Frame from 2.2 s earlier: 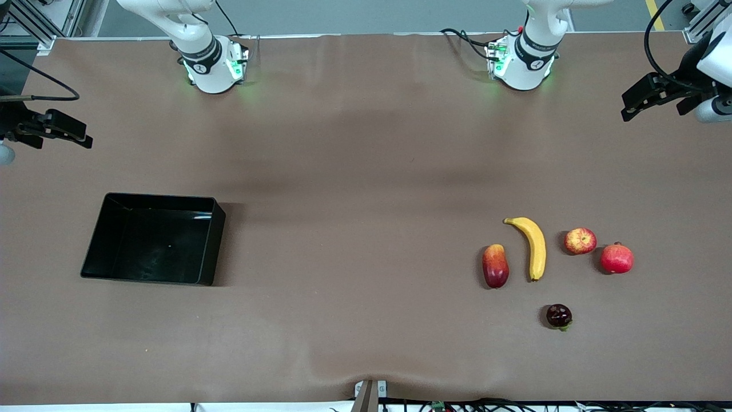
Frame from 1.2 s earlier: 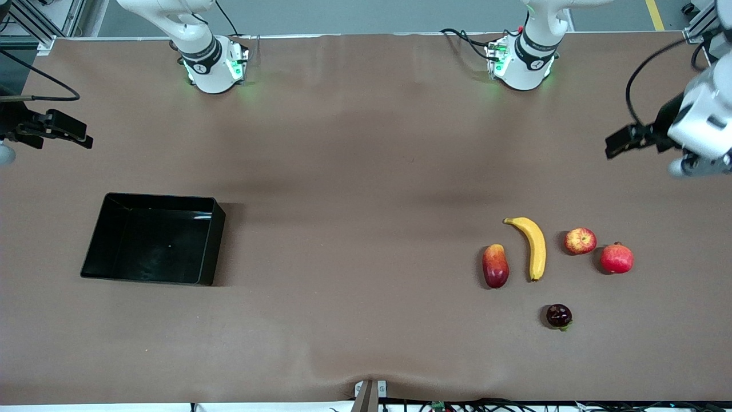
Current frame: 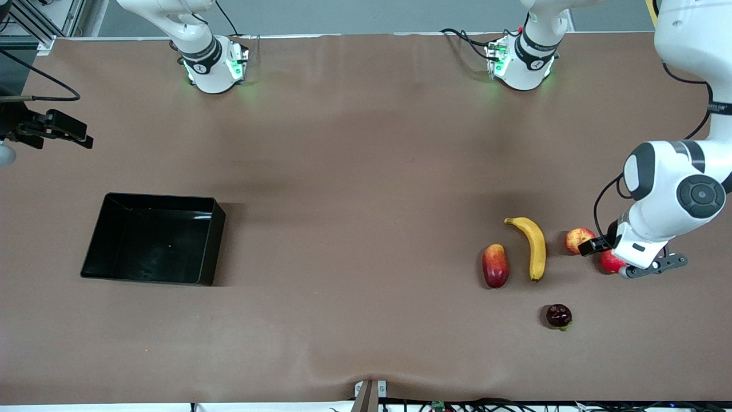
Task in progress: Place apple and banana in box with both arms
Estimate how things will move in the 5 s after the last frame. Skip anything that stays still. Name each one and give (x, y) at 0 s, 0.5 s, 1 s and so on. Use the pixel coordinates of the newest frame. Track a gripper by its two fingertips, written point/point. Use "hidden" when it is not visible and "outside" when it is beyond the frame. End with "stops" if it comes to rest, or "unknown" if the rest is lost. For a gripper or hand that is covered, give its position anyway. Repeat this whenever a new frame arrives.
black box: (154, 239) (154, 239) (154, 239) (154, 239) (154, 239) (154, 239) (154, 239) (154, 239) (170, 240) (207, 241) (300, 238)
red-yellow apple: (581, 240) (581, 240) (581, 240) (581, 240) (573, 236) (567, 226) (562, 220) (555, 217) (546, 215) stops
robot's left gripper: (585, 253)/(618, 244) (576, 252)/(605, 241) (571, 244)/(600, 233) (572, 243)/(593, 235) (567, 236)/(591, 228) (551, 227)/(578, 219) (550, 218)/(578, 210) (540, 217)/(568, 208) (533, 216)/(560, 206) stops
robot's right gripper: (45, 144)/(90, 144) (45, 144)/(90, 144) (45, 144)/(90, 144) (45, 151)/(91, 151) (56, 191)/(96, 191) (48, 215)/(85, 212) (66, 240)/(99, 237) (94, 242)/(114, 241) (99, 248)/(101, 248) (137, 256)/(138, 256) (240, 241)/(242, 241)

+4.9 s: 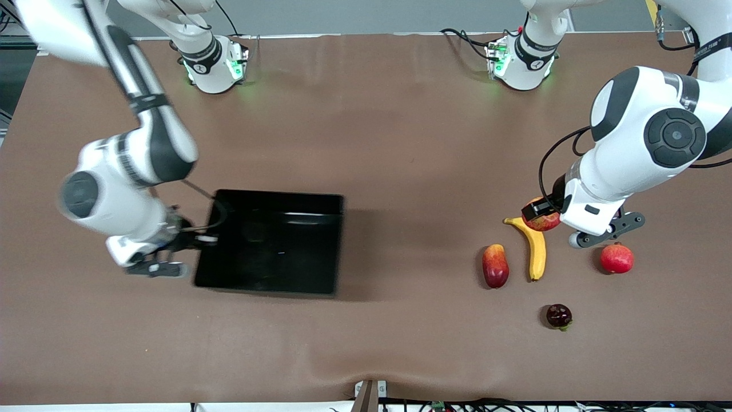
black box: (271, 243) (351, 224) (386, 210) (397, 206) stops
red-yellow apple: (542, 215) (537, 214) (534, 213) (532, 212) (508, 209) (469, 221) (424, 214) hidden hidden hidden hidden
robot's left gripper: (529, 216)/(556, 205) (526, 215)/(553, 205) (522, 215)/(549, 204) (519, 213)/(546, 202) (495, 213)/(521, 200) (458, 227)/(481, 213) (414, 219)/(436, 205) (418, 206)/(438, 193) (415, 204)/(434, 192) (414, 216)/(440, 200) (478, 231)/(507, 208)
robot's right gripper: (213, 248)/(215, 248) (290, 219)/(292, 219) (334, 203)/(336, 203) (339, 206)/(341, 206) (330, 205)/(354, 208) (295, 214)/(327, 219) (231, 235)/(264, 237) (193, 231)/(228, 231) (159, 234)/(194, 232) (124, 229)/(160, 226) (88, 205)/(128, 203)

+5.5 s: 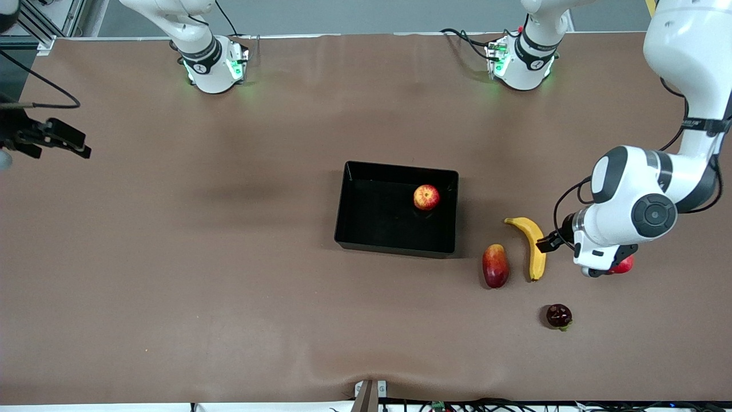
yellow banana: (532, 244) (532, 244) (534, 244) (514, 234) (464, 211) (398, 205) (380, 208) stops
robot's left gripper: (541, 242)/(568, 224) (533, 244)/(556, 229) (530, 242)/(541, 235) (525, 227)/(538, 221) (459, 205)/(472, 199) (393, 200)/(405, 193) (375, 203)/(386, 196) (375, 213)/(389, 203) (429, 239)/(460, 222) (560, 197)/(604, 181) (599, 172)/(647, 160)
robot's right gripper: (43, 155)/(89, 155) (36, 139)/(81, 142) (35, 134)/(81, 137) (36, 132)/(82, 134) stops

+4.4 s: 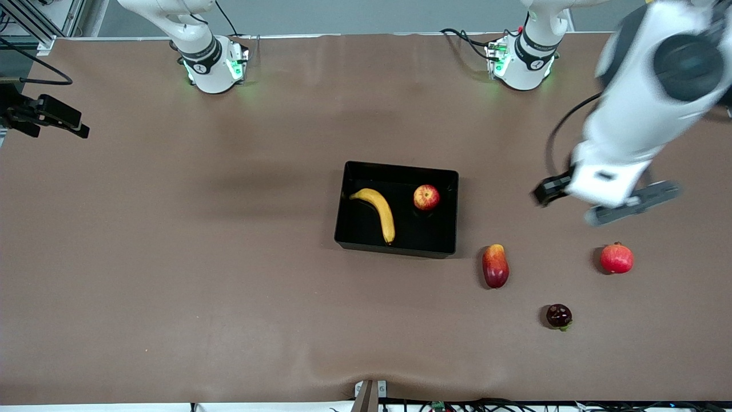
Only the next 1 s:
robot's left gripper: (543, 203)/(586, 187) (598, 174)/(645, 162) (615, 157)/(665, 146)

